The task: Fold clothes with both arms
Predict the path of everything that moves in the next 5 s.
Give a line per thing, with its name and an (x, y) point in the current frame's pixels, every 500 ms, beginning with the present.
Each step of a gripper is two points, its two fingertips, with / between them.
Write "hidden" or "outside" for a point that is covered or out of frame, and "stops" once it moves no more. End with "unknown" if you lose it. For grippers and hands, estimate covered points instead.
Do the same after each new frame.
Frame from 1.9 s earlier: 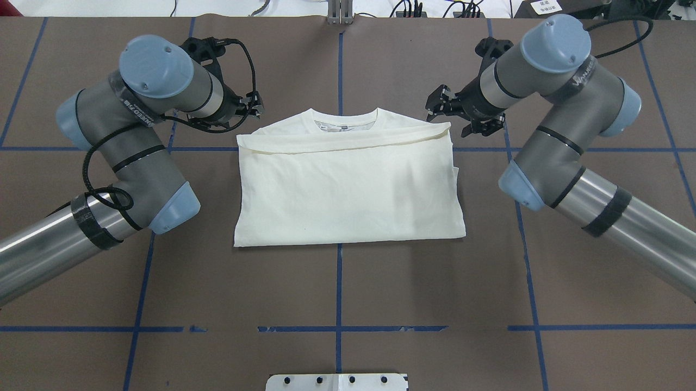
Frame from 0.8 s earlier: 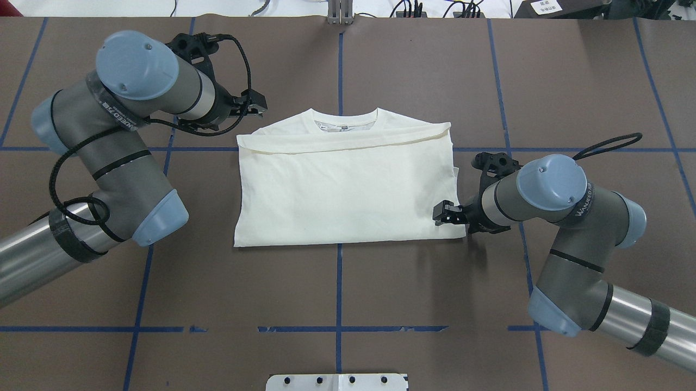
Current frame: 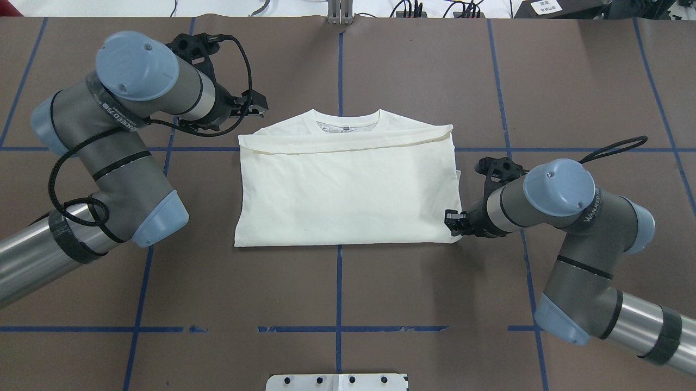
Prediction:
cream white T-shirt: (349, 182) (396, 246) (399, 265) (398, 273) (398, 273) (398, 273) (396, 270) (380, 251) (358, 223) (345, 205) (342, 198)
robot's left gripper: (219, 125)/(260, 114) (212, 128)/(253, 117) (225, 152)/(265, 142) (252, 228)/(290, 213) (260, 257)/(294, 242) (270, 252)/(280, 248) (273, 245)/(274, 244) (264, 178)/(264, 178) (264, 119)/(265, 119) (294, 87)/(294, 87) (292, 83)/(293, 83)
robot's right gripper: (458, 245)/(459, 245) (474, 352)/(475, 352) (464, 371)/(482, 373) (457, 295)/(499, 305) (460, 278)/(502, 290) (461, 275)/(503, 287) (462, 273)/(503, 286) (464, 272)/(505, 284) (468, 265)/(509, 278) (474, 255)/(514, 269) (466, 249)/(505, 262)

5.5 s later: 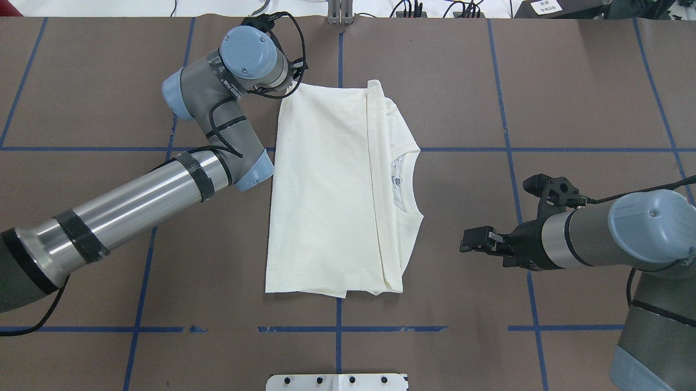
robot's left gripper: (287, 82)/(288, 82) (280, 83)/(289, 79) (261, 101)/(296, 89) (223, 128)/(265, 118) (209, 154)/(256, 145) (208, 156)/(255, 147) (209, 157)/(255, 148) (211, 160)/(257, 152) (216, 167)/(262, 159) stops
robot's right gripper: (462, 247)/(502, 260) (458, 245)/(498, 259) (439, 241)/(480, 254) (385, 245)/(429, 252) (372, 270)/(414, 268) (375, 275)/(417, 269) (384, 277)/(425, 269) (395, 269)/(435, 261) (416, 260)/(457, 251) (419, 244)/(462, 236) (396, 205)/(437, 196)

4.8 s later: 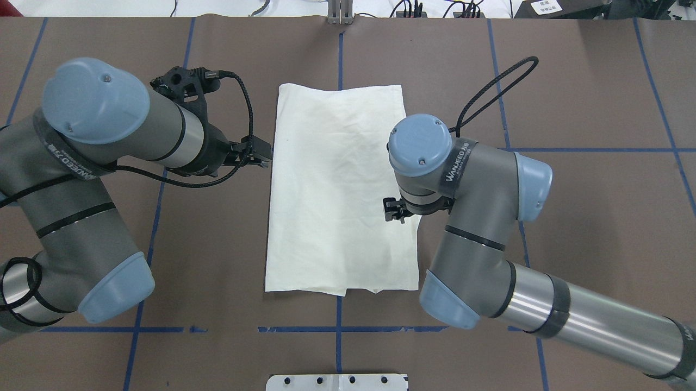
robot's left gripper: (218, 170)/(264, 162) (222, 176)/(267, 168) (256, 236)/(294, 217) (257, 268)/(292, 248) (261, 280)/(289, 265) (266, 278)/(284, 269) (264, 282)/(282, 273) (268, 284)/(280, 278) (275, 287)/(276, 286) stops
robot's right gripper: (405, 219)/(447, 210) (388, 191)/(430, 182) (390, 192)/(435, 185) (391, 193)/(437, 188) (393, 194)/(439, 189) (394, 194)/(440, 189) (394, 194)/(440, 189) (394, 194)/(440, 189) (394, 195)/(440, 191) (380, 224)/(424, 232) (381, 255)/(420, 272)

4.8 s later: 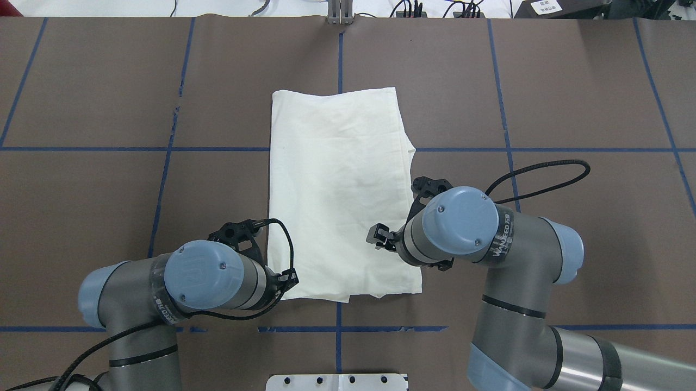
cream white T-shirt: (341, 197) (341, 197) (341, 197) (341, 197) (341, 197) (341, 196) (340, 211) (338, 231) (337, 251) (338, 239) (338, 215)
robot's left gripper: (276, 291)/(277, 290) (277, 291)/(278, 291) (277, 291)/(278, 291) (277, 292)/(278, 292) (277, 292)/(278, 291) (276, 292)/(277, 292) (277, 293)/(278, 293) (282, 310)/(284, 310) (272, 346)/(273, 345) (271, 327)/(273, 327) (272, 232)/(273, 231)
robot's right gripper: (380, 244)/(421, 259) (381, 267)/(420, 283) (383, 273)/(421, 289) (384, 273)/(422, 289) (385, 272)/(417, 287) (388, 272)/(405, 279) (390, 272)/(392, 273) (389, 279)/(391, 280) (389, 329)/(391, 329) (391, 301)/(393, 302) (394, 218)/(397, 219)

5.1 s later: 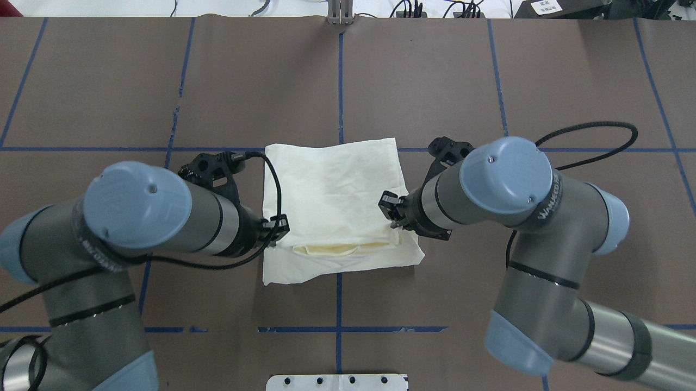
cream white T-shirt: (338, 211) (339, 202) (340, 193) (339, 186) (336, 176) stops
robot's left gripper: (273, 216)/(274, 215) (273, 167)/(274, 167) (288, 149)/(289, 149) (283, 131)/(284, 131) (277, 121)/(279, 120) (254, 116)/(289, 105) (272, 141)/(306, 129) (287, 156)/(317, 144) (296, 175)/(325, 166) (279, 200)/(306, 196) (286, 220)/(313, 215)
robot's right gripper: (393, 205)/(395, 207) (384, 164)/(386, 165) (386, 156)/(387, 157) (388, 152)/(393, 155) (393, 115)/(423, 134) (405, 105)/(440, 126) (436, 100)/(473, 118) (464, 87)/(502, 105) (471, 84)/(508, 103) stops

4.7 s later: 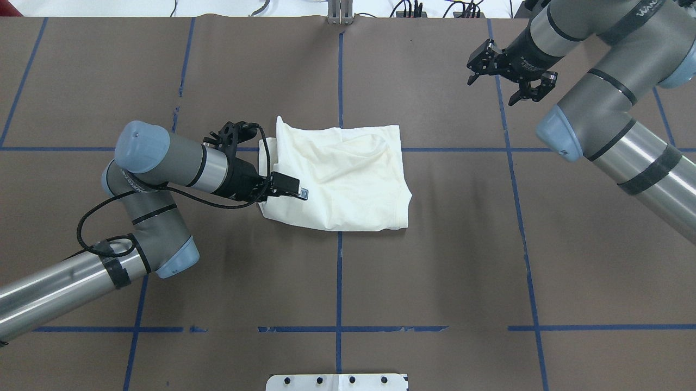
robot's left gripper: (278, 208)/(304, 203) (289, 224)/(316, 218) (295, 224)/(322, 218) (300, 216)/(328, 209) (283, 238)/(309, 230) (293, 272)/(319, 265) (259, 270)/(283, 263) (141, 183)/(163, 182) outside/(3, 101) outside outside
robot's right gripper: (471, 82)/(509, 101) (473, 81)/(510, 100) (472, 82)/(510, 101) (472, 82)/(510, 100) (472, 82)/(510, 100) (473, 82)/(511, 100) (479, 76)/(517, 93) (534, 70)/(574, 79) (636, 95)/(679, 90) outside outside

